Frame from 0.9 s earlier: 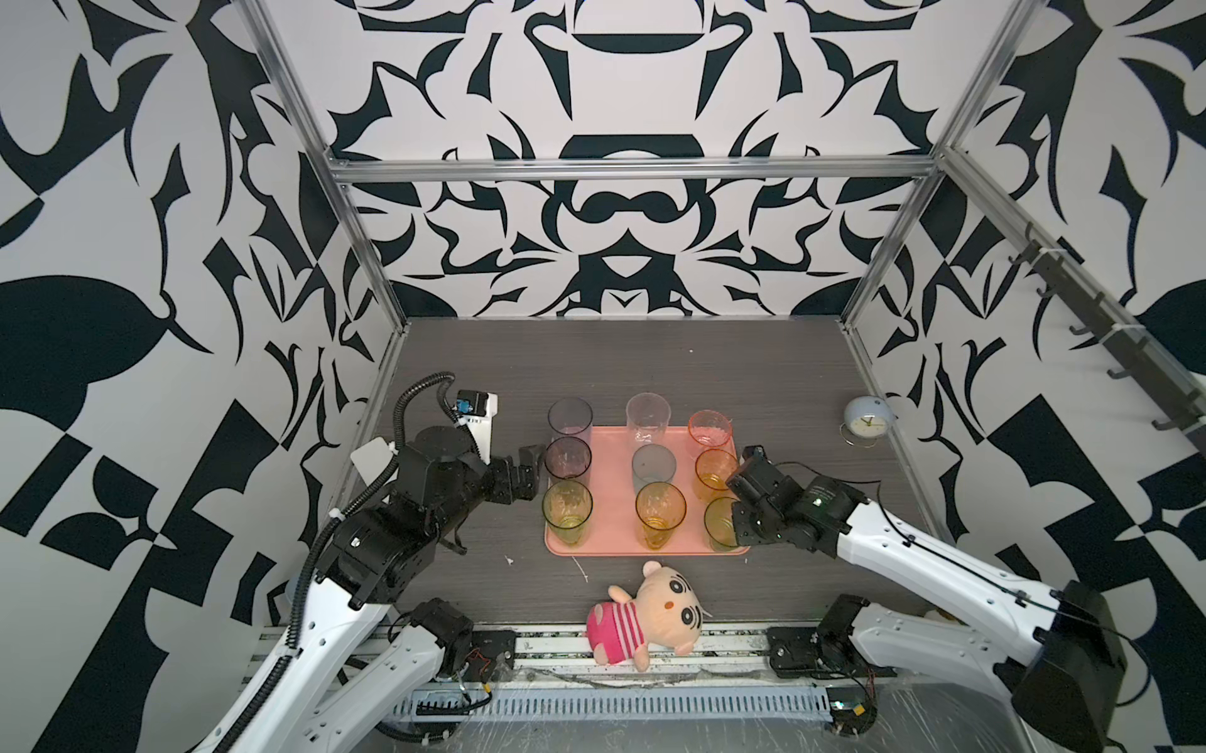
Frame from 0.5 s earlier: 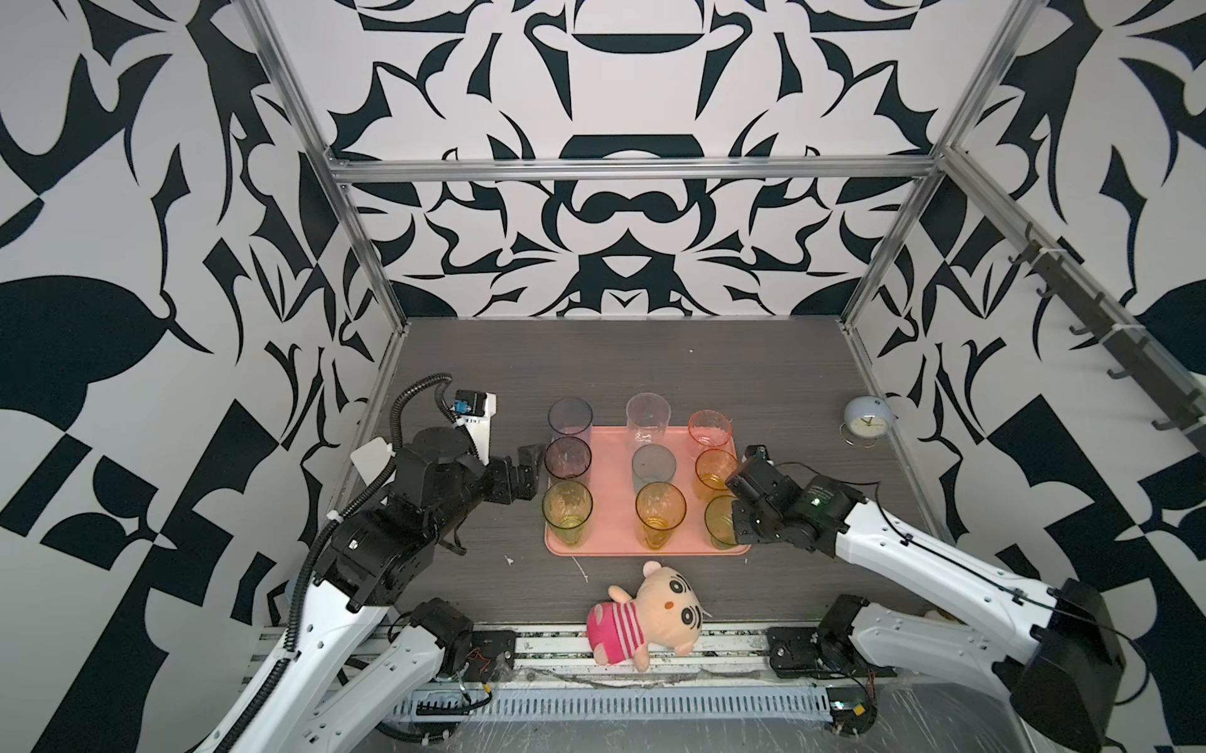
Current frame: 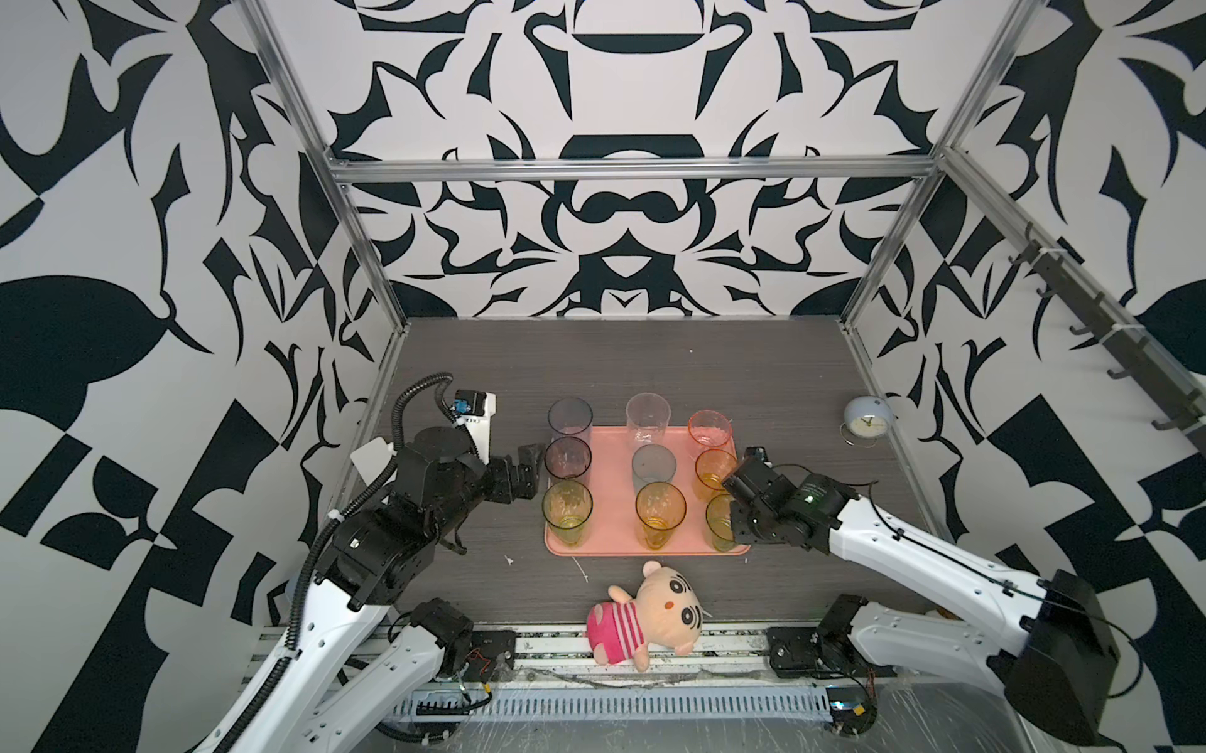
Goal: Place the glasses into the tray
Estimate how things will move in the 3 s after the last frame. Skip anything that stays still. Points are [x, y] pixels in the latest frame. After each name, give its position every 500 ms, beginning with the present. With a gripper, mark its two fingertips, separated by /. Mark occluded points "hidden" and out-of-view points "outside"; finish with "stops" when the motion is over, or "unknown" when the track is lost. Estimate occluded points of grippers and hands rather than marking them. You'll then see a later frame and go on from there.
robot's left gripper: [489, 441]/[544, 447] [477, 431]/[534, 431] [430, 409]/[492, 396] [393, 415]/[452, 396] [387, 444]/[439, 423] [389, 449]/[438, 427] [412, 437]/[459, 421]
robot's right gripper: [742, 523]/[756, 523] [739, 496]/[760, 495] [748, 438]/[785, 436] [779, 405]/[834, 414] [789, 424]/[840, 434] [776, 435]/[826, 439] [766, 429]/[815, 430]

